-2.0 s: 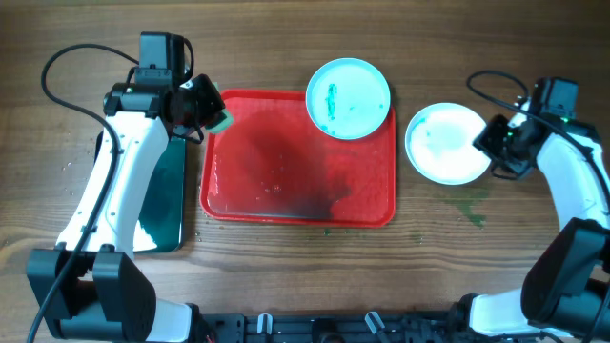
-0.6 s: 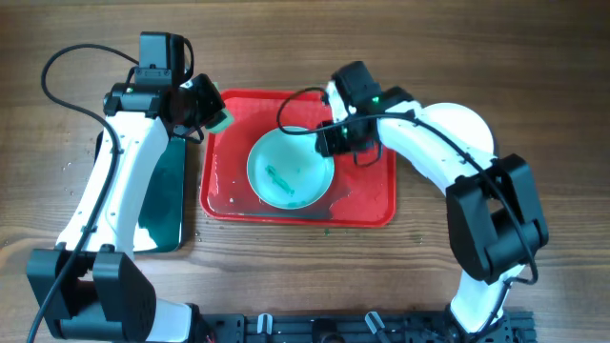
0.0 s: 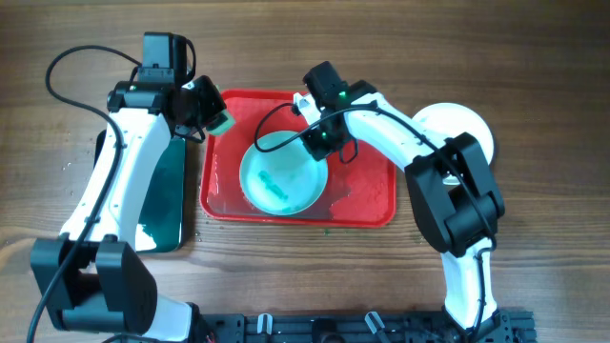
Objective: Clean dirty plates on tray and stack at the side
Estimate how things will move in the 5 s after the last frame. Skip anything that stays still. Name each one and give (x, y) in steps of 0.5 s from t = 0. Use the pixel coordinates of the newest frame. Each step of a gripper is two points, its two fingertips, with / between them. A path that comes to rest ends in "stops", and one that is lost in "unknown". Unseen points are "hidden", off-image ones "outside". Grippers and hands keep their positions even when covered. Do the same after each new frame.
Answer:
light teal plate: (283, 172) (263, 150) (264, 150) (266, 141) (264, 145) (261, 146) (280, 175) (334, 122) (334, 121) (377, 109) (429, 113)
green sponge: (219, 121) (235, 132) (248, 154) (270, 157) (252, 156) (236, 144) (223, 126) (223, 122) stops
robot's left gripper: (214, 110)/(214, 110) (232, 118)/(232, 118) (249, 151)/(249, 151) (273, 153)/(273, 153) (261, 158)/(261, 158) (233, 140)/(233, 140) (220, 116)/(221, 116) (220, 111)/(220, 111) stops
robot's right gripper: (313, 152)/(315, 151) (303, 152)/(304, 152) (302, 150)/(302, 150) (303, 146)/(304, 146) (302, 147)/(303, 147) (299, 148)/(299, 148) (324, 166)/(324, 166) (365, 124)/(365, 123) (359, 119)/(360, 119) (391, 117)/(391, 117) (505, 143)/(506, 143)

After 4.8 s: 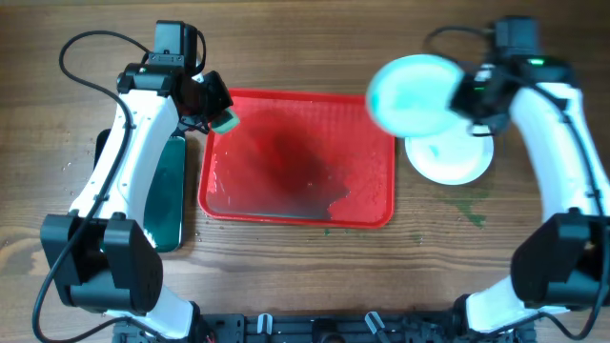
light teal plate: (417, 95) (441, 133) (448, 141) stops
green sponge: (223, 120) (223, 120) (202, 142) (158, 177) (146, 188) stops
robot's left gripper: (220, 109)/(220, 109) (220, 109)/(220, 109) (211, 120)/(211, 120) (143, 173)/(143, 173) (114, 164)/(145, 125) (90, 145)/(120, 99) (90, 145)/(120, 99) (90, 145)/(120, 100) (90, 145)/(120, 100) (90, 145)/(120, 100) (117, 125)/(168, 107)
robot's right gripper: (469, 112)/(469, 113) (487, 160)/(490, 161) (430, 119)/(459, 130) (320, 133)/(350, 132) (322, 132)/(357, 130) (379, 98)/(439, 88) (417, 78)/(485, 69) (409, 167)/(461, 150) (400, 192)/(449, 171) stops

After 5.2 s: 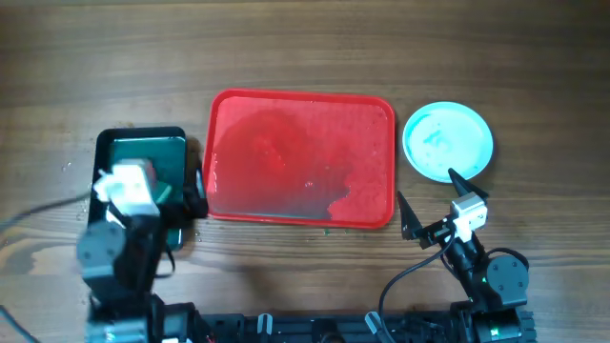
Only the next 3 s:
robot's left gripper: (140, 160)/(194, 158) (147, 181)/(199, 179) stops

